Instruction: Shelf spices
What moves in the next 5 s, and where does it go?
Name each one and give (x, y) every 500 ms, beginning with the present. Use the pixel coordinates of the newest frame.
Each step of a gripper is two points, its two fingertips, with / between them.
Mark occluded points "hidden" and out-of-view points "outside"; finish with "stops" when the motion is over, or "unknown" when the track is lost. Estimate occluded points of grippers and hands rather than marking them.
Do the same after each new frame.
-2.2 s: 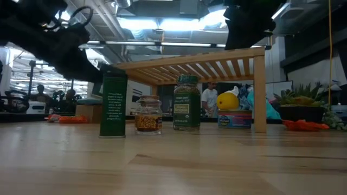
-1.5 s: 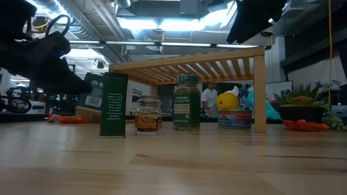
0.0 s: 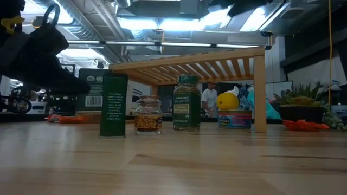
green spice tin with barcode: (95, 90) (87, 106) (88, 106) (92, 106) stops
robot's left gripper: (91, 93)/(88, 90) (81, 110)/(78, 105) (81, 110)/(78, 106) (87, 110)/(85, 107) stops
robot's right gripper: (221, 7)/(229, 16) outside outside outside outside outside/(243, 0) (286, 10)/(265, 35) (298, 43)/(275, 62) (305, 66)/(280, 80) (307, 79)/(282, 88) (307, 79)/(282, 88)

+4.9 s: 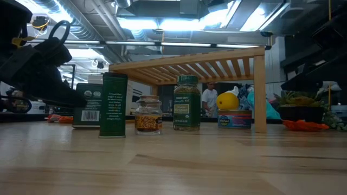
green spice tin with barcode: (92, 106) (91, 106) (91, 107) (93, 107) (98, 107) (100, 107) (101, 106) (105, 106) (110, 106) (112, 106) (114, 107)
robot's left gripper: (87, 110)/(85, 108) (87, 111)/(84, 108) (89, 110)/(86, 106) (87, 111)/(85, 100) (96, 113)/(95, 103) (105, 112)/(108, 106) (110, 108)/(119, 98) (115, 117)/(130, 108) (116, 110)/(132, 99) (121, 105)/(138, 98) (128, 96)/(145, 94)

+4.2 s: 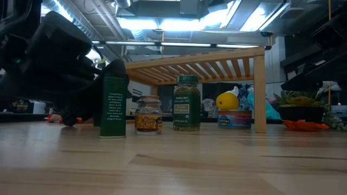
green black pepper tin: (114, 105) (112, 105) (111, 105) (110, 105) stops
robot's left gripper: (115, 109)/(131, 98) (127, 98)/(145, 93) (129, 95)/(147, 92) (131, 91)/(150, 89) (134, 91)/(152, 93) (136, 81)/(159, 83) (135, 63)/(159, 64) (126, 12)/(137, 27) (112, 6)/(120, 27) (105, 9)/(114, 30) (104, 11)/(115, 27)
robot's right gripper: (307, 79)/(282, 88) (307, 79)/(282, 88) (307, 79)/(282, 88) (307, 78)/(282, 88) (307, 78)/(282, 88) (307, 79)/(282, 88) (307, 79)/(282, 88) (307, 78)/(282, 88) (303, 78)/(280, 85) (295, 56)/(274, 70) (309, 43)/(276, 62)

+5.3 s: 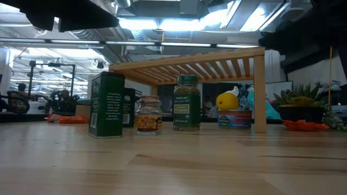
robot's left gripper: (103, 14)/(116, 23) (91, 8)/(98, 20) (89, 14)/(97, 14) (92, 54)/(90, 55) (85, 89)/(68, 83) (82, 91)/(52, 80) (79, 97)/(49, 87) (85, 99)/(64, 88) (79, 100)/(61, 89) (79, 100)/(74, 97) (90, 113)/(89, 113)
robot's right gripper: (293, 28)/(260, 43) (290, 23)/(253, 39) outside/(274, 28) (279, 30)/(252, 55) (230, 46)/(214, 66) (172, 72)/(174, 78) (143, 82)/(149, 86) (137, 74)/(144, 80) (136, 74)/(144, 80) (114, 101)/(125, 104) (111, 98)/(122, 101)

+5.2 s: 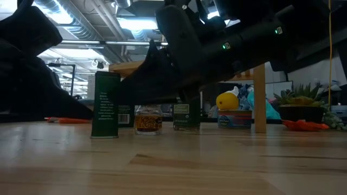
small corked glass spice jar: (148, 115) (139, 115) (133, 115) stops
robot's left gripper: (92, 115)/(92, 115) (99, 110)/(99, 110) (98, 107)/(98, 107) (76, 110)/(76, 110) (70, 118)/(70, 118) (70, 118)/(70, 118) (60, 122)/(60, 122) (65, 114)/(65, 114) (72, 105)/(72, 105) (89, 105)/(89, 105) (92, 96)/(92, 96)
robot's right gripper: (110, 97)/(121, 101) (78, 101)/(92, 108) (49, 107)/(69, 111) (70, 101)/(90, 101) (78, 101)/(97, 100) (77, 90)/(95, 92) (69, 92)/(89, 94) (100, 44)/(115, 45) (111, 65)/(123, 63) (120, 75)/(129, 73) (118, 80)/(127, 79)

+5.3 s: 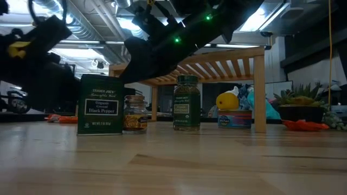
green spice tin with barcode: (118, 108) (120, 108) (123, 107) (125, 108) (125, 108) (125, 108) (125, 109) (116, 116) (90, 121) (56, 121) (56, 121)
green black pepper tin: (101, 105) (103, 105) (105, 105) (110, 105) (113, 105) (113, 105) (117, 105) stops
small corked glass spice jar: (134, 115) (136, 115) (138, 115) (142, 115) (144, 115) stops
robot's left gripper: (101, 96)/(101, 96) (111, 100)/(111, 100) (110, 97)/(110, 97) (111, 95)/(111, 95) (108, 89)/(108, 89) (97, 98)/(97, 98) (123, 102)/(123, 102) (117, 115)/(117, 115) (82, 119)/(82, 119) (61, 86)/(61, 86) (35, 72)/(35, 72)
robot's right gripper: (119, 81)/(128, 80) (121, 87)/(129, 86) (115, 84)/(123, 86) (112, 81)/(121, 84) (118, 82)/(126, 83) (125, 77)/(133, 77) (125, 75)/(133, 76) (125, 77)/(133, 77) (124, 77)/(132, 77) (120, 73)/(128, 74) (104, 23)/(111, 27)

